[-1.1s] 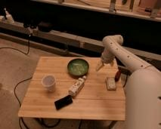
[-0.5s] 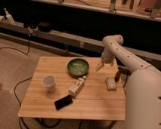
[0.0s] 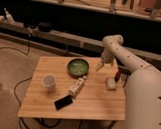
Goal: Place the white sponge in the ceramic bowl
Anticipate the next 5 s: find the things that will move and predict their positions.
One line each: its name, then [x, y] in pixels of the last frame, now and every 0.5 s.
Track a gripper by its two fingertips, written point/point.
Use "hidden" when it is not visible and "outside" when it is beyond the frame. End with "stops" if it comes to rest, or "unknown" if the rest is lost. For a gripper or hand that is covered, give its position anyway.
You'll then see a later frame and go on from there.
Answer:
robot's right gripper: [111, 68]/[98, 72] [111, 68]/[98, 72] [111, 68]/[98, 72] [116, 69]/[101, 73] [118, 77]/[101, 78] [117, 79]/[100, 79] [118, 79]/[101, 79] [120, 80]/[104, 80] [121, 82]/[106, 82] [118, 85]/[104, 85] [111, 85]/[106, 85]

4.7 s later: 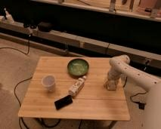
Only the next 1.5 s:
white sponge: [111, 84] [106, 83] [100, 65] [83, 59]
robot's right gripper: [115, 85]/[105, 85] [106, 83]/[105, 83] [99, 66]/[98, 66] [86, 59]/[78, 62]

